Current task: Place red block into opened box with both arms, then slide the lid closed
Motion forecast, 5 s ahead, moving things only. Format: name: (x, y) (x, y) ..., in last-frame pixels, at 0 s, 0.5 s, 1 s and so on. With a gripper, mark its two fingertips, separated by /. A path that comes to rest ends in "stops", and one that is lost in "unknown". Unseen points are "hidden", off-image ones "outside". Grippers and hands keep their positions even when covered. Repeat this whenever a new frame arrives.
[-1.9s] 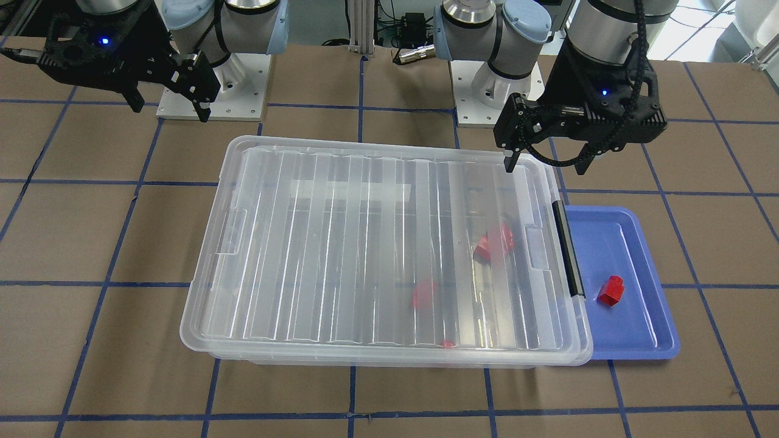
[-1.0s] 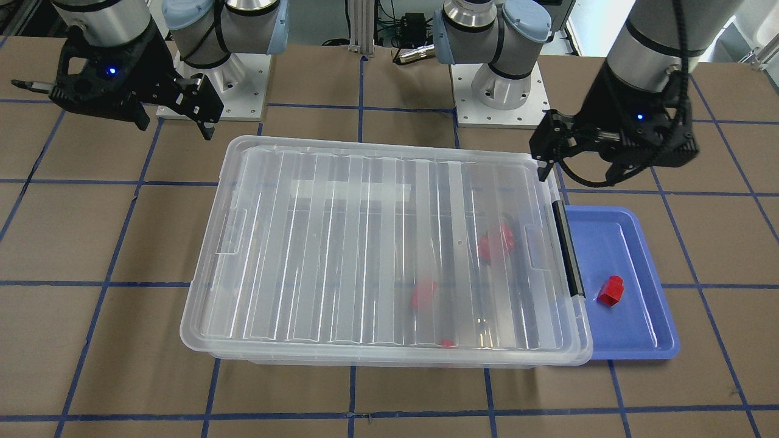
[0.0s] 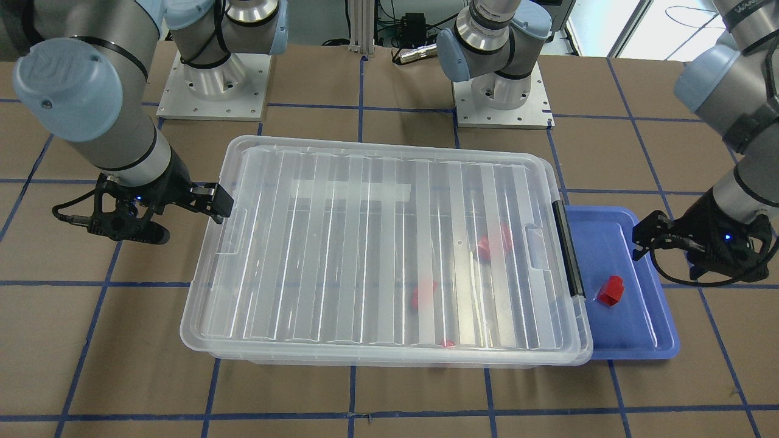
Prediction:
red block: (611, 290) (611, 290) (611, 290) (611, 290) (612, 292) (612, 293) (617, 288) (624, 280) (625, 272) (569, 257) (534, 256)
clear plastic lid: (387, 247) (387, 247) (387, 247) (373, 247) (354, 247) (336, 247) (316, 246) (295, 245) (277, 245) (265, 244) (260, 243)
robot's left gripper: (687, 274)/(634, 257) (653, 291)/(609, 274) (641, 300)/(599, 284) (633, 303)/(593, 287) (627, 301)/(590, 286) (626, 299)/(594, 286) (622, 297)/(601, 289) (630, 287)/(613, 280) (633, 272)/(613, 265) (583, 254)/(561, 249) (524, 253)/(505, 250)
robot's right gripper: (219, 217)/(164, 208) (218, 227)/(165, 218) (216, 230)/(163, 222) (217, 233)/(165, 226) (207, 236)/(155, 228) (174, 238)/(121, 231) (143, 237)/(88, 231) (122, 235)/(65, 230) (109, 233)/(53, 230) (94, 230)/(37, 229) (88, 230)/(29, 230)

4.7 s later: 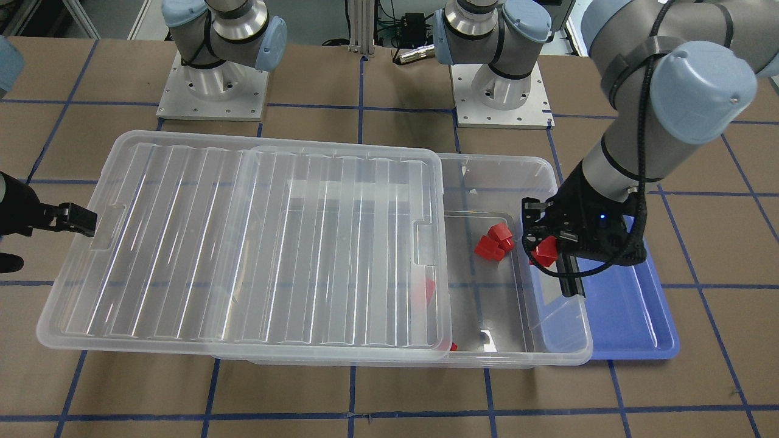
red block: (545, 251) (527, 260) (508, 269) (489, 278) (484, 282) (479, 285) stops
clear plastic lid: (260, 243) (259, 243) (257, 243) (256, 243) (256, 243) (256, 243) (256, 243) (256, 243) (256, 243) (282, 244) (308, 245)
robot's left gripper: (552, 251)/(531, 247) (519, 257)/(500, 255) (506, 272)/(489, 271) (495, 276)/(478, 276) (493, 283)/(475, 283) (519, 268)/(472, 266) (543, 216)/(488, 214) (567, 173)/(508, 172) (578, 169)/(516, 169) (574, 176)/(514, 177) (577, 183)/(515, 183)
robot's right gripper: (90, 230)/(32, 229) (88, 230)/(29, 230) (85, 230)/(26, 229) (68, 220)/(5, 217) (54, 202)/outside (52, 199)/outside (40, 202)/outside (49, 214)/outside (66, 221)/(11, 214) (91, 223)/(39, 216) (127, 227)/(74, 219)

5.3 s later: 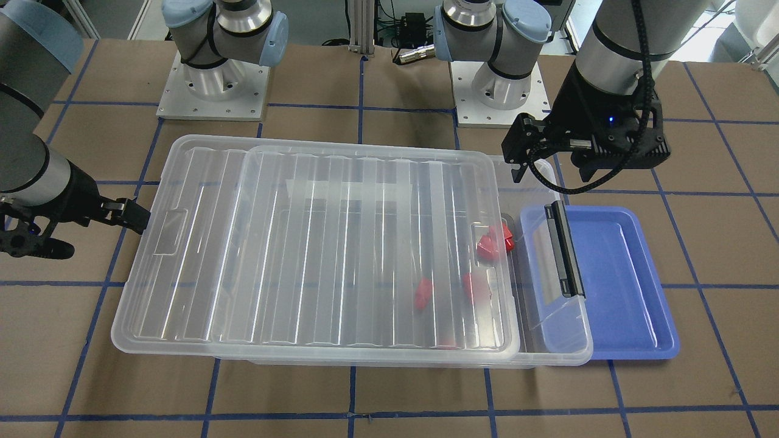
clear plastic lid: (323, 246) (354, 247) (365, 247) (372, 247) (379, 247) stops
robot's right gripper: (143, 228)/(90, 221) (174, 230)/(122, 221) (186, 229)/(134, 220) (193, 229)/(142, 220) (198, 228)/(147, 220) (198, 227)/(146, 220) (180, 187)/(123, 178) (189, 141)/(131, 132) (210, 137)/(150, 130) stops

